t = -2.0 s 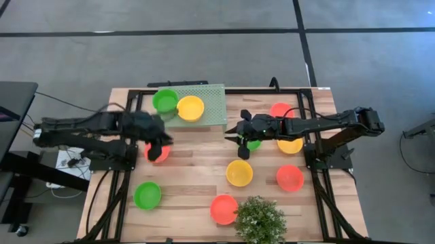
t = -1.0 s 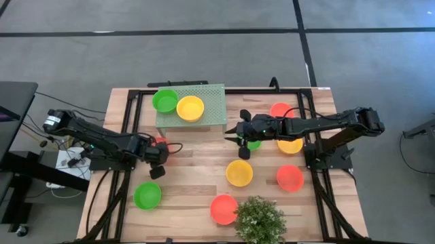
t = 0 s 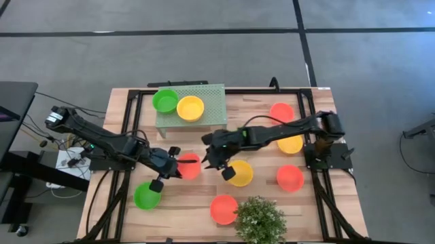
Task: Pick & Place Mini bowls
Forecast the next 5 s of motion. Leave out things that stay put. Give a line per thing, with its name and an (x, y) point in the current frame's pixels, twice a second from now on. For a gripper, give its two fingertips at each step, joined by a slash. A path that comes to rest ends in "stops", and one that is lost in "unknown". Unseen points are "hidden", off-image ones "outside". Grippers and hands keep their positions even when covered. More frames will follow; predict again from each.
red mini bowl: (188, 166) (190, 167) (190, 167) (197, 159) (212, 131) (220, 107) (220, 105) stops
robot's left gripper: (181, 177)/(181, 178) (183, 179)/(183, 179) (186, 177)/(186, 178) (192, 164)/(191, 170) stops
robot's right gripper: (204, 168)/(202, 163) (201, 176)/(196, 169) (199, 174)/(199, 173) (201, 171)/(201, 171) (219, 151)/(219, 151) (220, 120)/(220, 120) (218, 116)/(218, 115) (215, 115)/(215, 114) (212, 117)/(212, 114) (212, 117)/(212, 111) (219, 127)/(218, 119)

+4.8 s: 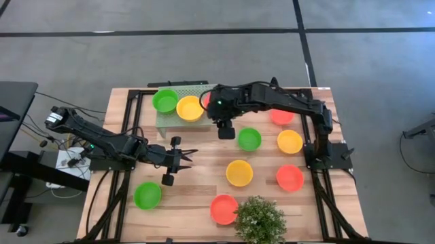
robot's left gripper: (192, 162)/(191, 167) (192, 162)/(191, 167) (192, 161)/(191, 166) (179, 149)/(179, 154) stops
robot's right gripper: (213, 124)/(213, 115) (233, 132)/(233, 126) (236, 135)/(237, 129) (250, 128)/(251, 122) (254, 148)/(255, 142) (255, 149)/(256, 145) (253, 145)/(256, 139) (250, 148)/(253, 140) (246, 151)/(248, 144) (248, 154)/(249, 147) (247, 153)/(247, 153)

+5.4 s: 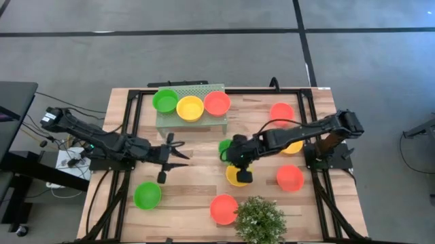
green mini bowl: (231, 151) (212, 165) (205, 167) (203, 168) (199, 170) (194, 166) (178, 129) (167, 105) (161, 95) (162, 93) (164, 97)
robot's left gripper: (189, 159)/(188, 165) (196, 167)/(194, 172) (197, 173)/(195, 177) (196, 174)/(195, 177) (194, 178)/(194, 178) (191, 177)/(191, 178) (180, 149)/(180, 149) (168, 111)/(168, 111) (168, 106)/(168, 106) stops
robot's right gripper: (230, 165)/(230, 165) (213, 180)/(213, 180) (209, 180)/(209, 180) (207, 179)/(207, 179) (205, 178)/(203, 174) (221, 161)/(220, 157) (233, 154)/(233, 150) (235, 150)/(235, 146) (233, 146)/(233, 142) stops

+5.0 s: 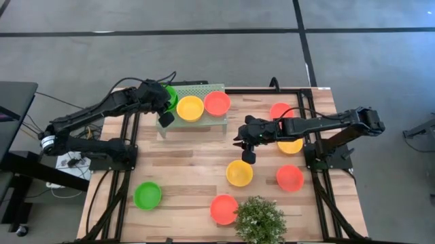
green mini bowl: (148, 195) (148, 195) (148, 195) (148, 195) (148, 195) (148, 195) (148, 195) (154, 186) (165, 169) (170, 148) (166, 121)
robot's left gripper: (170, 104)/(171, 104) (170, 103)/(171, 105) (172, 103)/(174, 106) (177, 136)/(177, 141) (169, 170)/(168, 174) (158, 176)/(157, 180) (156, 180)/(155, 183) (154, 181)/(153, 183) (166, 171)/(166, 172) (175, 122)/(175, 122) (158, 89)/(159, 89)

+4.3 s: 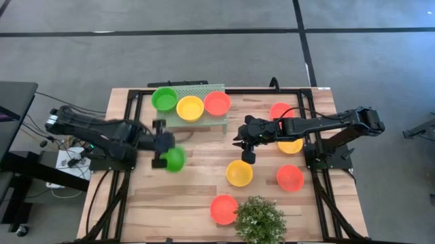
green mini bowl: (172, 159) (168, 132) (163, 106) (163, 97) (164, 100) stops
robot's left gripper: (174, 145)/(174, 145) (163, 92)/(163, 92) (154, 87)/(154, 87) (156, 93)/(156, 93) (157, 96)/(158, 97) (152, 92)/(155, 94) (157, 96)/(159, 98) (184, 138)/(184, 138) (182, 159)/(182, 159) stops
robot's right gripper: (232, 144)/(233, 141) (232, 144)/(233, 141) (232, 144)/(233, 141) (232, 144)/(233, 141) (232, 144)/(233, 141) (232, 144)/(233, 141) (232, 144)/(233, 141) (232, 145)/(233, 141) (234, 152)/(235, 149) (240, 158)/(241, 155) (241, 165)/(242, 162)

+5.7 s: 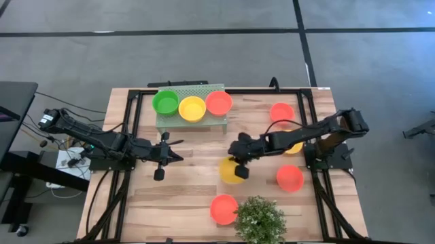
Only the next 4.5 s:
yellow mini bowl: (232, 170) (208, 128) (198, 106) (195, 103) (194, 106) (193, 108) stops
robot's right gripper: (229, 160)/(229, 159) (210, 105)/(211, 105) (199, 93)/(199, 92) (197, 95)/(197, 95) (196, 99)/(196, 99) (195, 99)/(197, 97) (195, 99)/(196, 96) (211, 105)/(212, 101) (242, 126)/(244, 123) (265, 136)/(267, 133)

